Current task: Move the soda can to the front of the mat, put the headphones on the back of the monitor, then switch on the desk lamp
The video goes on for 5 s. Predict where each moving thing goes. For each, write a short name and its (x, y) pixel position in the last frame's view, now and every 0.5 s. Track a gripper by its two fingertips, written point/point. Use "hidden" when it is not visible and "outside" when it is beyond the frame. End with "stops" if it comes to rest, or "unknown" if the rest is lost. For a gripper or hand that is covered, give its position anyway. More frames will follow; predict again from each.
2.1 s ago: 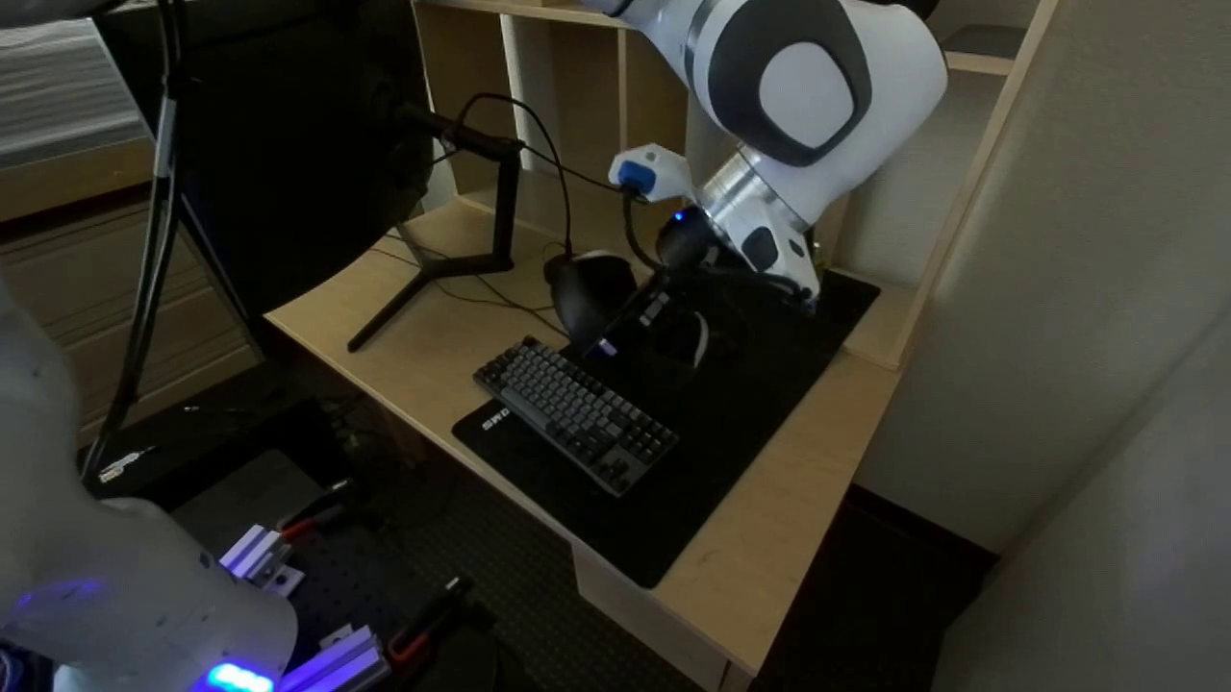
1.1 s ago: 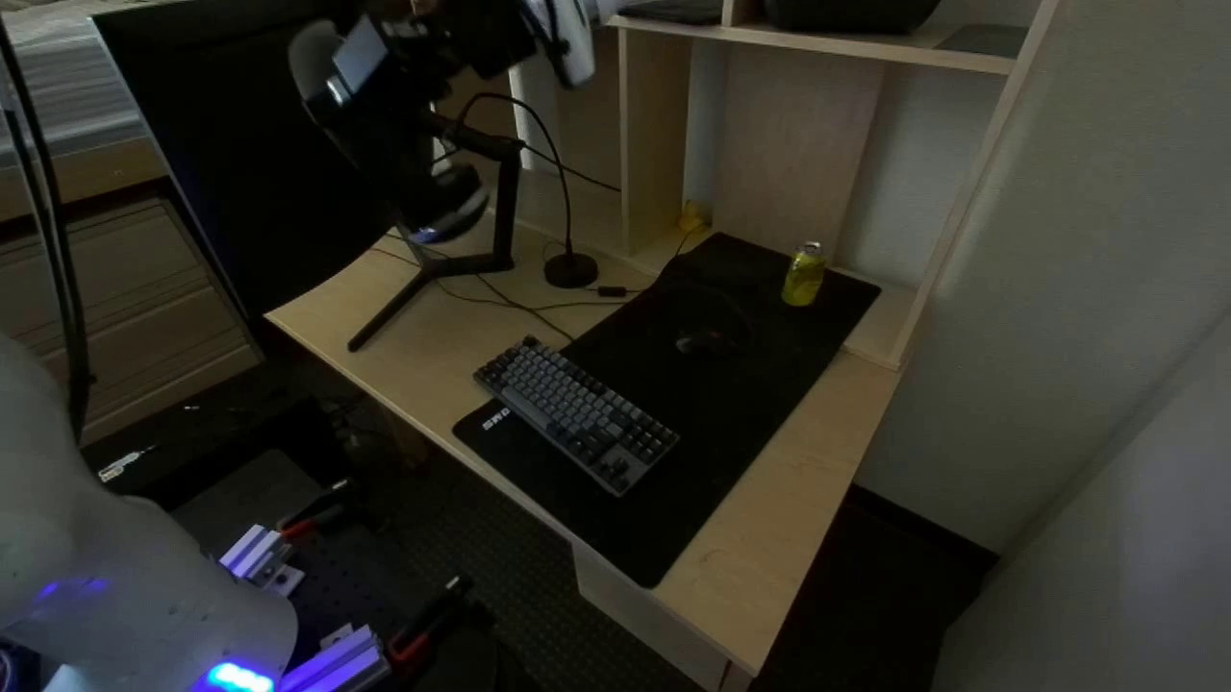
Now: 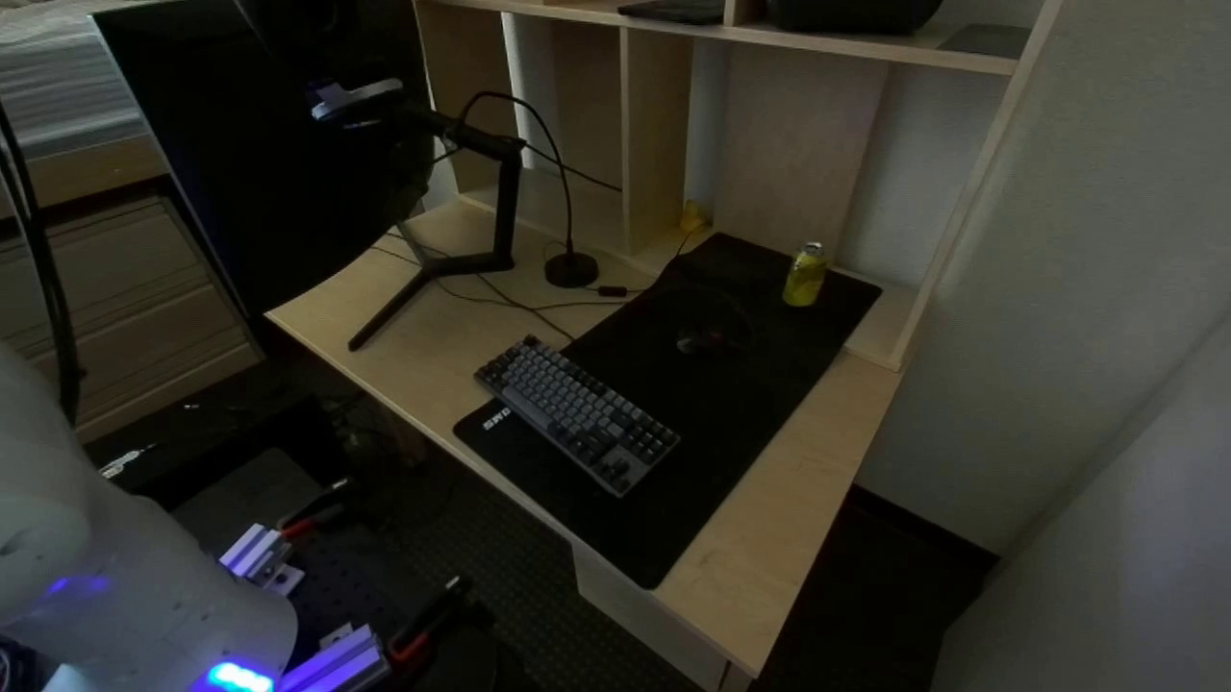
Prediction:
black and silver headphones: (317, 29) (339, 55) (346, 15) (377, 56) (398, 63) (410, 75) (421, 86) (427, 102) (440, 117) (461, 132) (483, 146)
gripper: outside outside outside outside outside (373, 5)/(378, 15) (393, 14)/(398, 24) (400, 18)/(404, 27) (409, 61)/(414, 70) (408, 53)/(433, 83) (429, 73)/(473, 106)

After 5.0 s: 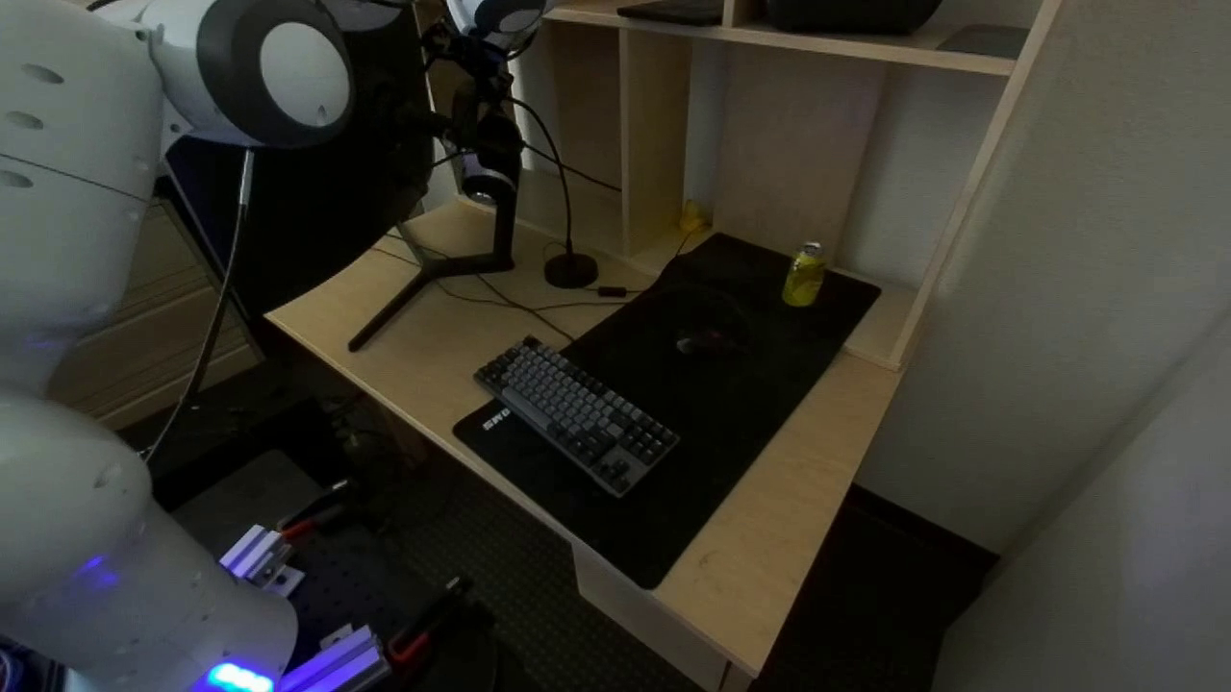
black and silver headphones: (483, 146) (483, 164) (483, 179) stops
gripper: (429, 73)/(473, 106) (445, 127)/(489, 152) (403, 42)/(456, 62) outside outside (557, 58)/(607, 95) (587, 132)/(628, 170) (594, 193)/(619, 237) (592, 218)/(609, 268) (577, 238)/(589, 291) (531, 247)/(563, 297)

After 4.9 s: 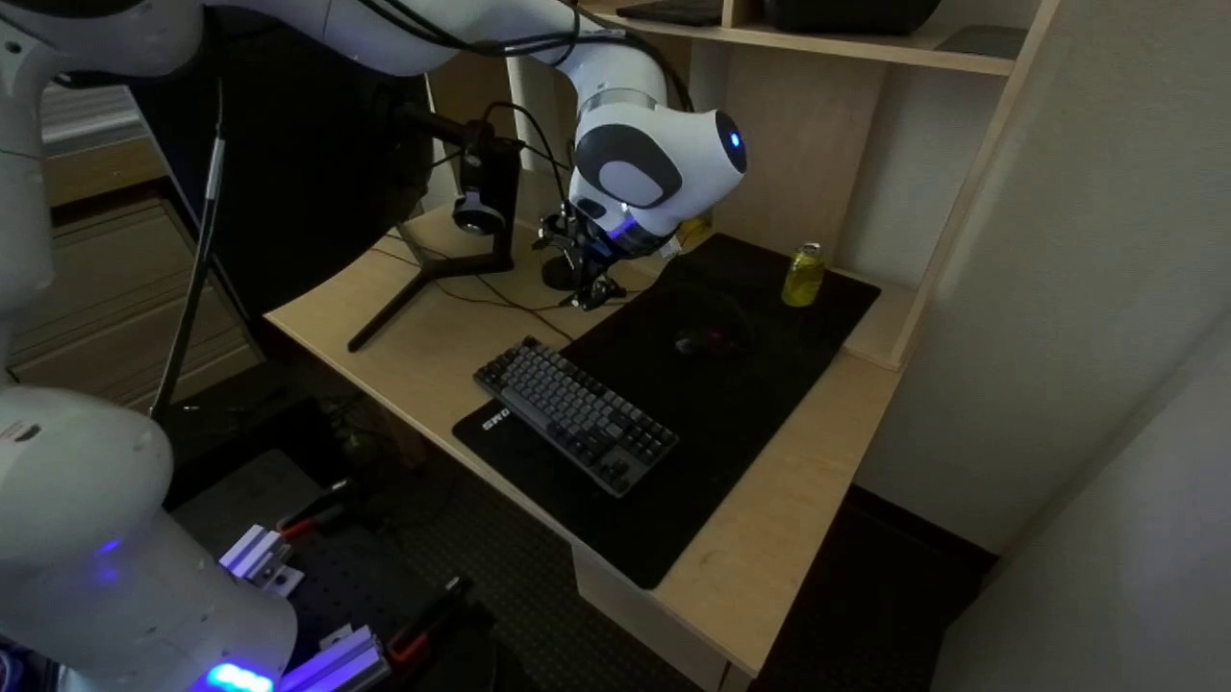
gripper: (537, 254)/(564, 304) (519, 244)/(557, 291) (497, 236)/(544, 275) (495, 249)/(545, 280) (495, 219)/(548, 243) (527, 230)/(571, 244) (543, 225)/(582, 236) (580, 226)/(610, 220) (587, 234)/(611, 226) (605, 260)/(619, 244) (602, 269)/(615, 252)

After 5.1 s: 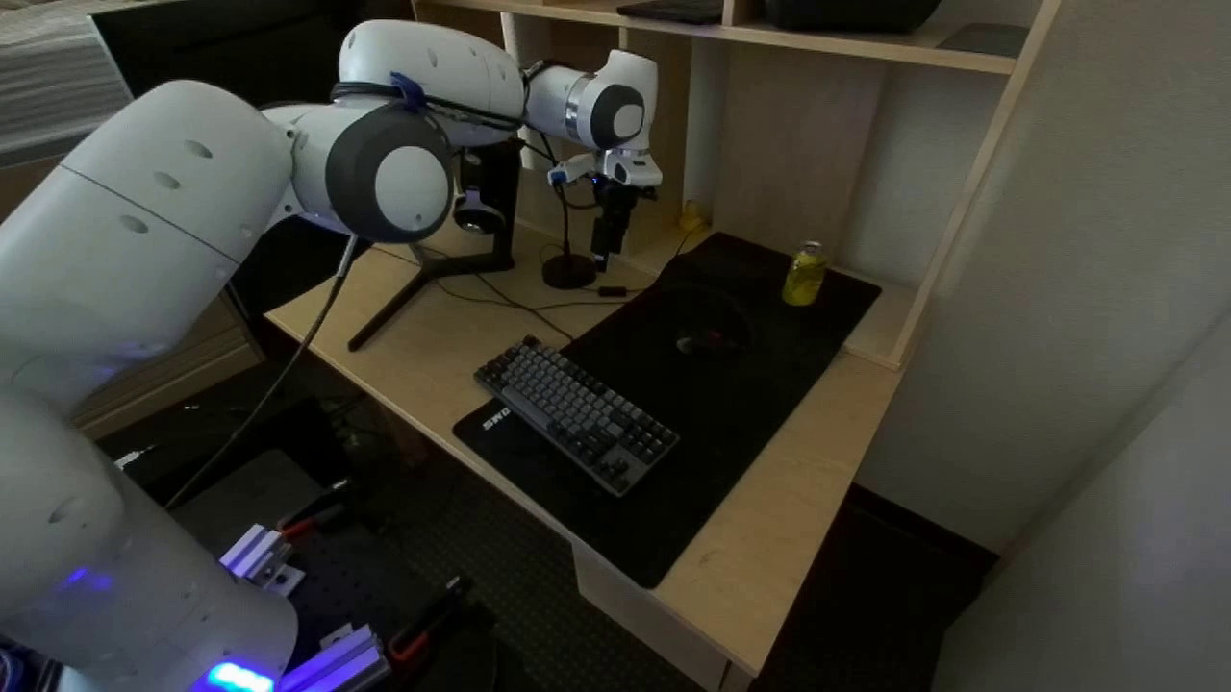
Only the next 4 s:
gripper: (601, 272)/(614, 255) (599, 284)/(611, 265) (598, 293)/(610, 273) (591, 296)/(604, 274) (589, 292)/(602, 270) (593, 305)/(607, 284) (596, 309)/(608, 290) (602, 304)/(607, 296) (604, 302)/(607, 297)

